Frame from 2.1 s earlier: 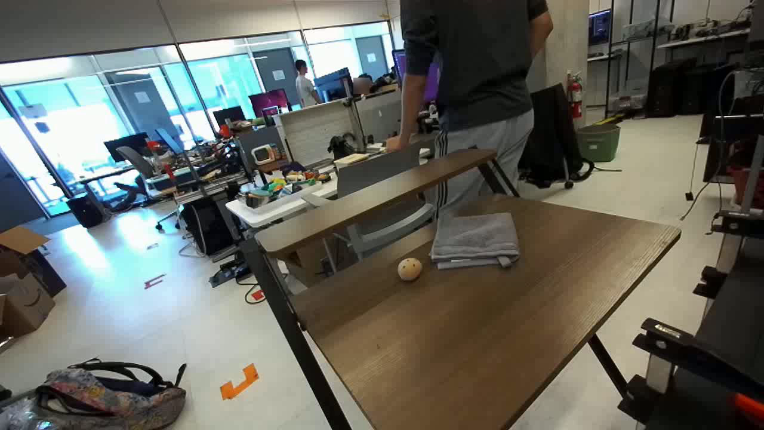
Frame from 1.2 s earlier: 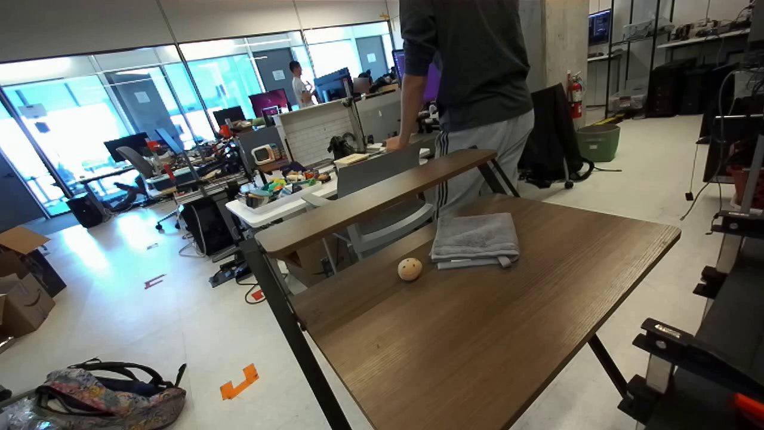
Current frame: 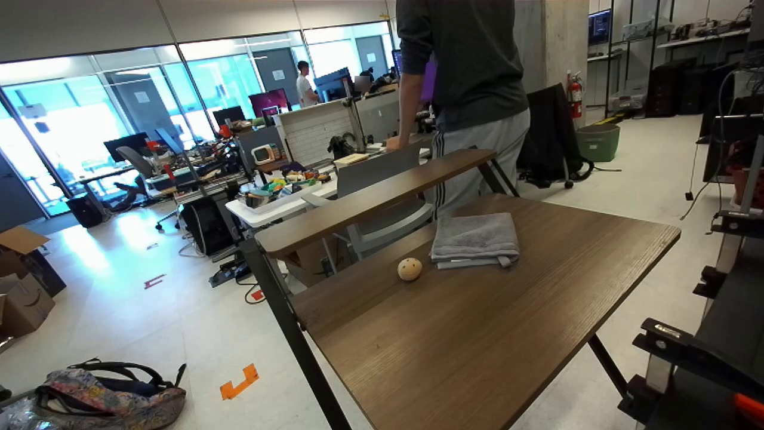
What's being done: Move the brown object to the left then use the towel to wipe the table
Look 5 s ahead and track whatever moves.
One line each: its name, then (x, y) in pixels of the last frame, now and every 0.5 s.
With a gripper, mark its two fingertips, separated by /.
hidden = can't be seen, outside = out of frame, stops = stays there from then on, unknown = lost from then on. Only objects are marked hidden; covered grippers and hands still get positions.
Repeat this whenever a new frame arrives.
gripper: outside outside (561, 71)/(505, 92) (543, 153)/(495, 176) (545, 142)/(509, 166) (545, 159)/(526, 180) (541, 161)/(524, 181) (487, 192)/(466, 212) (430, 217)/(403, 237) (423, 233)/(395, 253) (431, 230)/(403, 252)

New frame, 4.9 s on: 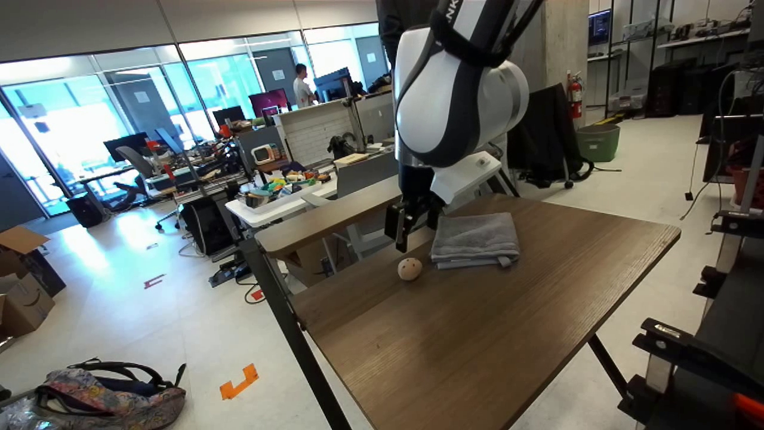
small brown ball: (409, 269) (409, 269) (408, 264) (407, 260) (413, 253) (464, 230) (516, 207) (527, 194) (519, 198) (504, 205) hidden
gripper: (431, 228)/(404, 249) (414, 246)/(383, 266) (421, 264)/(392, 284) (410, 266)/(397, 274) (407, 253)/(402, 255) (471, 211)/(466, 213) (527, 201)/(523, 203) (531, 195)/(527, 197) (530, 197)/(514, 201) (512, 201)/(478, 210) (489, 180)/(453, 189)

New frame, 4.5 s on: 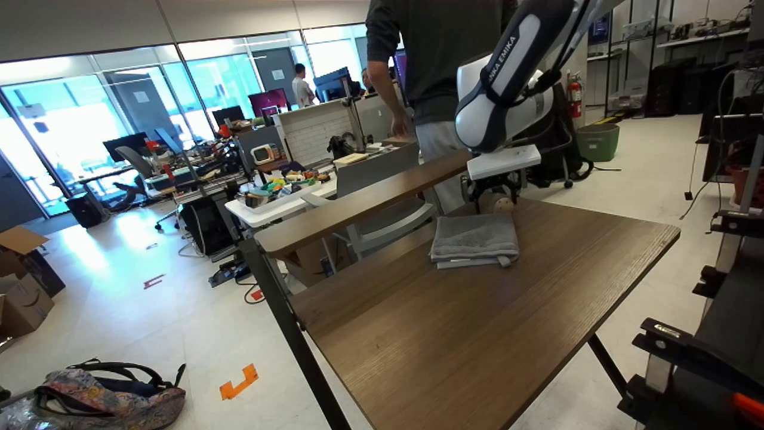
small brown ball: (504, 205) hidden hidden hidden hidden hidden hidden hidden hidden (478, 208) (478, 208)
folded gray towel: (475, 240) (475, 240) (475, 240) (475, 240) (469, 245) (454, 257) (445, 249) (437, 243) (420, 266) (411, 313) (454, 322)
gripper: (514, 202)/(481, 210) (490, 181)/(454, 190) (492, 203)/(453, 215) (504, 248)/(467, 261) (504, 248)/(467, 262) (478, 273)/(442, 291) (439, 286)/(401, 305) (466, 251)/(431, 264) (453, 265)/(418, 281) (435, 320)/(399, 348) (495, 317)/(464, 350)

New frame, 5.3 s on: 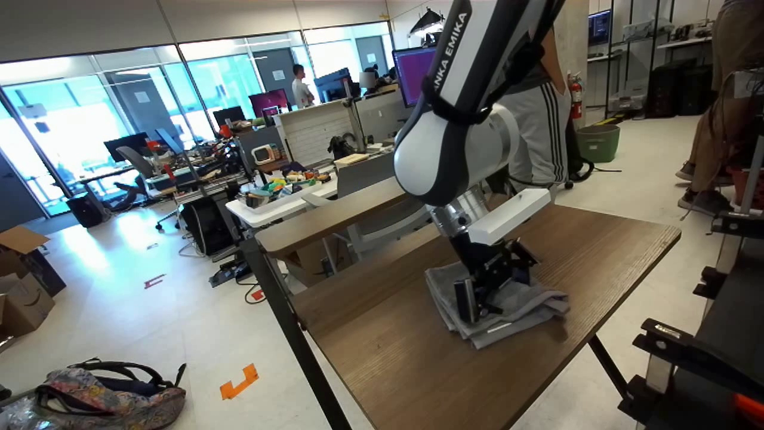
folded gray towel: (493, 301) (548, 281) (542, 267) (571, 241) (586, 234) (545, 260) (472, 314) (464, 302) (457, 290) (452, 260) (412, 274)
gripper: (537, 299)/(506, 330) (591, 275)/(563, 309) (580, 267)/(550, 298) (607, 240)/(570, 266) (627, 230)/(588, 256) (587, 262)/(547, 287) (514, 318)/(474, 346) (490, 369)/(451, 409) (495, 296)/(456, 317) (490, 265)/(451, 276) (437, 289)/(395, 299)

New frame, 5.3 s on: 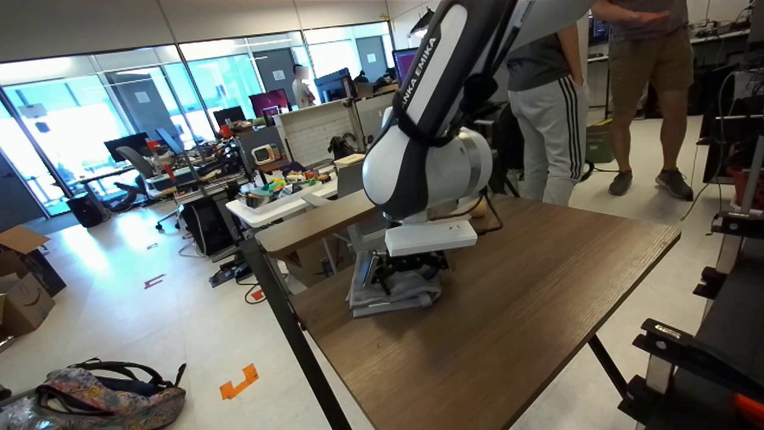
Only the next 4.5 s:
folded gray towel: (394, 282) (447, 242) (448, 261) (448, 291) (518, 281) (594, 256) (615, 241) (583, 239) (532, 241) (479, 271)
gripper: (430, 290)/(388, 299) (481, 253)/(443, 258) (481, 260)/(443, 267) (486, 302)/(443, 316) (562, 292)/(518, 312) (650, 256)/(605, 282) (671, 236)/(628, 265) (633, 225)/(598, 251) (575, 240)/(537, 258) (512, 272)/(471, 282)

